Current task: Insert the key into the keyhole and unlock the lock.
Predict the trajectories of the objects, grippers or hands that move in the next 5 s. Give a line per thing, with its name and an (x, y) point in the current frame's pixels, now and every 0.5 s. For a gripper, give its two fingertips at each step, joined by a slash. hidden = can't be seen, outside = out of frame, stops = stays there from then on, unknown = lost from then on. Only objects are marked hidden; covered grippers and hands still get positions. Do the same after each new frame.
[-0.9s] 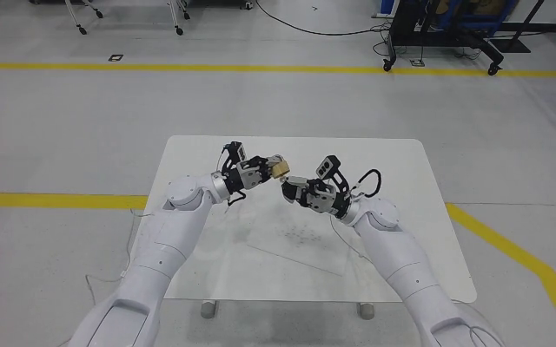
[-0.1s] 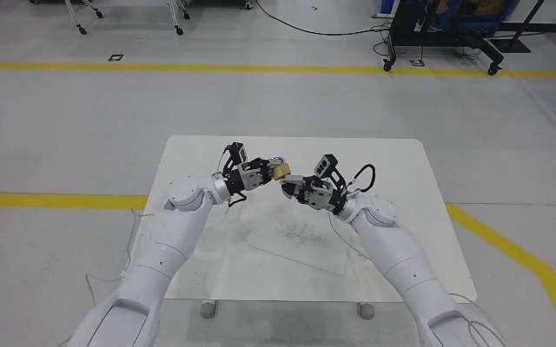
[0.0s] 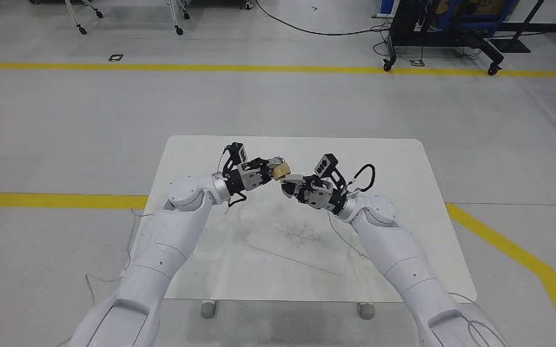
brass padlock: (280, 168) (280, 168) (280, 169) (274, 161) (268, 154) (267, 157) (268, 161) (270, 162) (267, 157) stops
small silver key: (283, 180) (283, 179) (282, 181) (279, 173) (275, 165) (273, 167) (275, 170) (277, 170) (275, 165) stops
robot's left gripper: (285, 161)/(285, 161) (286, 161)/(286, 161) (287, 160)/(287, 160) (276, 148)/(276, 148) (271, 145)/(270, 145) (269, 149)/(269, 149) (269, 155)/(270, 155) (271, 155)/(271, 154) (267, 148)/(267, 147) stops
robot's right gripper: (284, 175)/(281, 179) (284, 176)/(284, 177) (288, 176)/(287, 177) (308, 159)/(291, 179) (322, 151)/(290, 185) (311, 149)/(336, 154) (313, 150)/(346, 152) (296, 162)/(331, 144) (273, 176)/(307, 149) (268, 174)/(286, 158) (269, 171)/(281, 160)

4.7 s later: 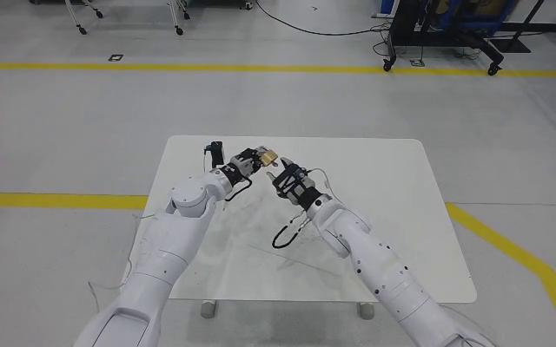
brass padlock: (267, 155) (267, 157) (268, 159) (270, 159) (270, 159) (270, 159) (269, 158) (271, 156) (269, 155) (273, 169) (281, 185)
small silver key: (274, 163) (275, 165) (277, 167) (279, 168) (279, 169) (277, 170) (276, 169) (278, 168) (274, 169) (278, 180) (287, 194)
robot's left gripper: (267, 148)/(267, 148) (269, 150)/(269, 149) (271, 151)/(271, 150) (273, 149)/(273, 148) (272, 148)/(272, 147) (272, 148)/(272, 148) (271, 147)/(271, 146) (274, 145)/(274, 144) (273, 141)/(273, 141) (275, 154)/(275, 154) (276, 185)/(286, 180)
robot's right gripper: (266, 175)/(283, 159) (271, 169)/(280, 160) (274, 165)/(274, 165) (281, 164)/(281, 164) (281, 173)/(307, 155) (288, 176)/(331, 155) (275, 200)/(303, 167) (275, 199)/(277, 186) (287, 187)/(283, 178) (304, 179)/(301, 169) (314, 178)/(311, 167)

